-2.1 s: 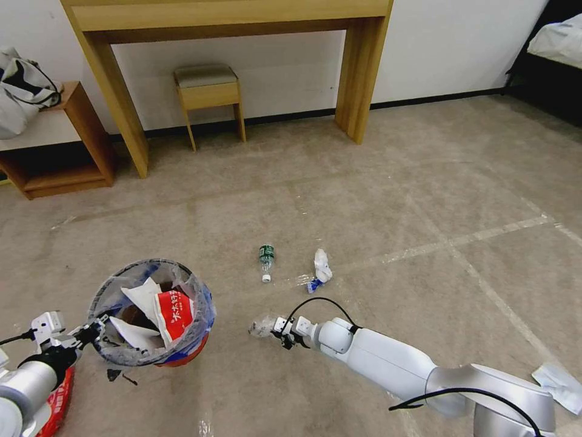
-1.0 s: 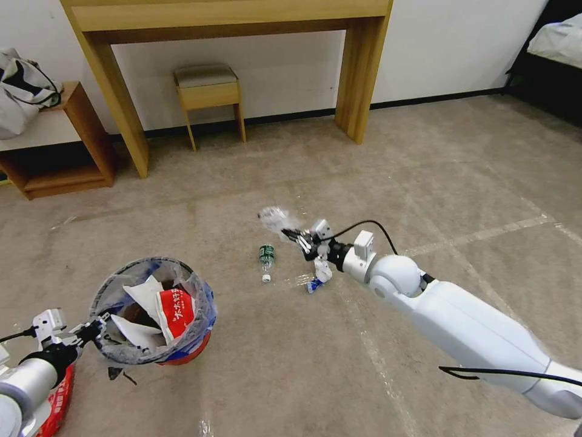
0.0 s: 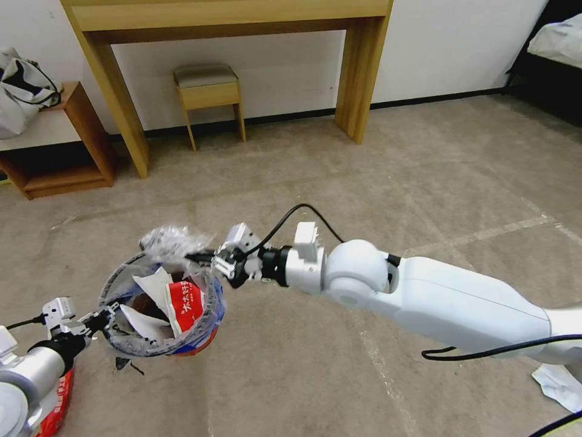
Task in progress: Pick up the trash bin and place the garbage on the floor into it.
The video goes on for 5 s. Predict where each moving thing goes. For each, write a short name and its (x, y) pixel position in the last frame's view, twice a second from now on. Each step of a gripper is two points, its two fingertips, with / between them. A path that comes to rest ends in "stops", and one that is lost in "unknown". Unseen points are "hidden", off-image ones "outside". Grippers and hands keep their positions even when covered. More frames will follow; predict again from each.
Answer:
crumpled clear plastic wrap: (175, 249) (167, 276) (141, 293) (146, 298) (159, 299) (161, 300) (161, 298) (162, 294) (157, 296) (151, 300) (153, 300)
robot's right gripper: (191, 253)/(191, 253) (182, 285)/(182, 285) (158, 302)/(158, 302) (166, 303)/(166, 303) (179, 305)/(179, 305) (181, 304)/(181, 305) (181, 304)/(181, 304) (180, 300)/(180, 300) (180, 289)/(170, 305) (181, 282)/(163, 315) (183, 280)/(165, 312)

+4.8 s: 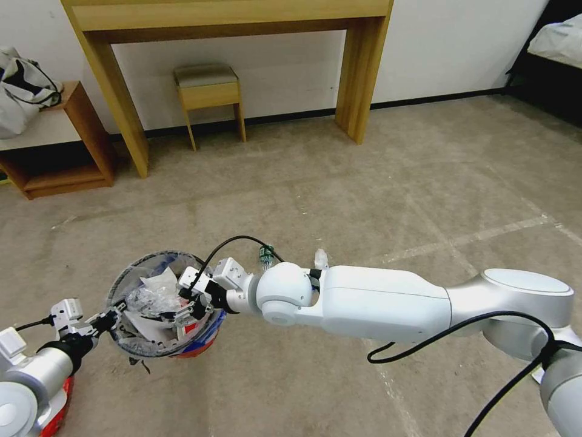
crumpled clear plastic wrap: (151, 300) (156, 300) (163, 303) (164, 306) (166, 310) (159, 311) (163, 309) (164, 304) (166, 301) (169, 297) (168, 293)
robot's right gripper: (181, 281)/(162, 314) (188, 281)/(169, 312) (193, 284)/(174, 315) (195, 288)/(176, 318) (194, 291)/(175, 320) (191, 291)/(169, 325) (196, 285)/(172, 322) (198, 282)/(174, 319) (201, 277)/(177, 314) (202, 274)/(178, 311) (200, 270)/(175, 307)

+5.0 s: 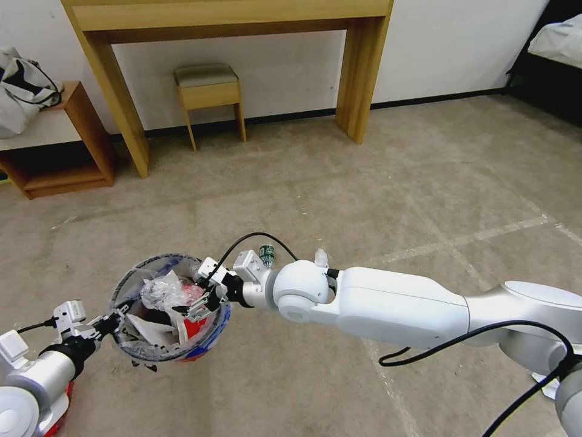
crumpled clear plastic wrap: (168, 293) (164, 292) (159, 292) (161, 291) (168, 287) (175, 285) (181, 284) (179, 286) (173, 292) (161, 301) (167, 299)
robot's right gripper: (200, 270)/(175, 307) (197, 269)/(172, 306) (194, 269)/(169, 307) (195, 267)/(170, 306) (201, 263)/(175, 301) (207, 260)/(182, 296) (216, 259)/(191, 293) (215, 260)/(189, 294) (204, 271)/(178, 305) (196, 280)/(170, 314) (200, 279)/(175, 312)

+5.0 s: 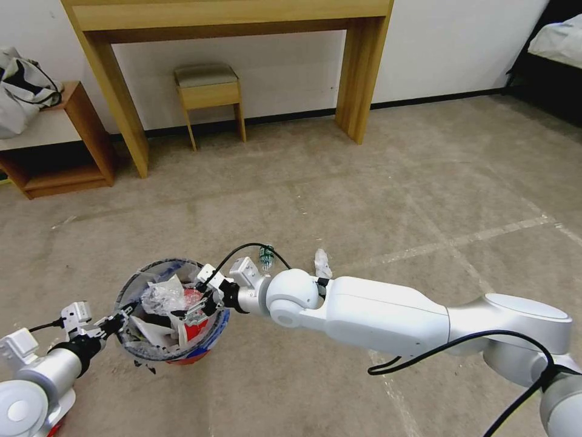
crumpled clear plastic wrap: (167, 299) (167, 297) (173, 293) (178, 290) (183, 291) (188, 292) (191, 293) (192, 291) (192, 291) (188, 301) (189, 306)
robot's right gripper: (200, 279)/(175, 312) (201, 275)/(175, 309) (210, 271)/(185, 306) (210, 269)/(187, 301) (220, 266)/(198, 297) (223, 264)/(200, 294) (233, 272)/(210, 300) (235, 266)/(211, 293) (232, 265)/(208, 293) (228, 274)/(203, 303) (225, 275)/(198, 301)

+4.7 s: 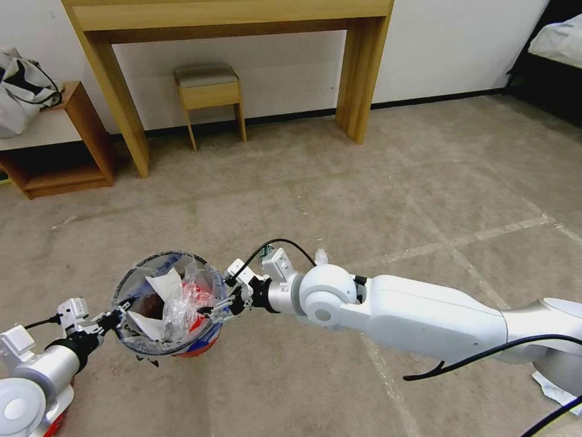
red trash bin with plastic liner: (170, 304) (171, 305) (172, 306) (173, 307) (175, 307) (175, 308) (174, 309) (166, 310) (159, 312) stops
crumpled clear plastic wrap: (185, 307) (191, 306) (196, 305) (200, 306) (200, 308) (194, 314) (194, 314) (187, 314) (180, 315) stops
robot's left gripper: (132, 299)/(132, 299) (133, 300)/(134, 300) (135, 301)/(135, 300) (135, 301)/(136, 301) (137, 301)/(137, 301) (137, 302)/(137, 301) (137, 302)/(137, 302) (129, 302)/(130, 302) (118, 305)/(119, 304) (116, 307)/(116, 307) (114, 308)/(115, 307)
robot's right gripper: (226, 281)/(200, 309) (229, 277)/(202, 302) (237, 281)/(210, 305) (245, 282)/(218, 306) (244, 280)/(216, 303) (231, 261)/(202, 282) (228, 243)/(197, 263) (268, 143)/(233, 152) (447, 69)/(405, 68) (527, 142)/(463, 150) (509, 198)/(447, 201)

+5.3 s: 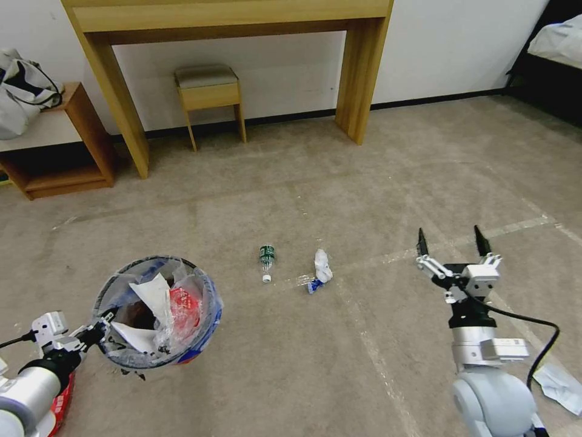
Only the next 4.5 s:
red trash bin with plastic liner: (158, 312) (156, 311) (149, 313) (149, 313) (148, 312) (147, 315) (144, 317) stops
crumpled clear plastic wrap: (181, 315) (179, 314) (172, 316) (171, 315) (171, 315) (169, 317) (167, 319) (163, 323) stops
robot's left gripper: (115, 308)/(115, 308) (113, 307)/(114, 307) (106, 309)/(106, 309) (105, 311)/(105, 311) (105, 311)/(105, 311) (104, 313)/(105, 313) (100, 314)/(101, 314) (96, 320)/(97, 319) stops
robot's right gripper: (485, 226)/(428, 227) (470, 230)/(416, 231) (473, 227)/(419, 228) (472, 228)/(418, 229) (470, 229)/(417, 230) (470, 228)/(417, 229) (470, 225)/(417, 227) (451, 212)/(402, 215) (391, 275)/(354, 275) (368, 325)/(335, 328)

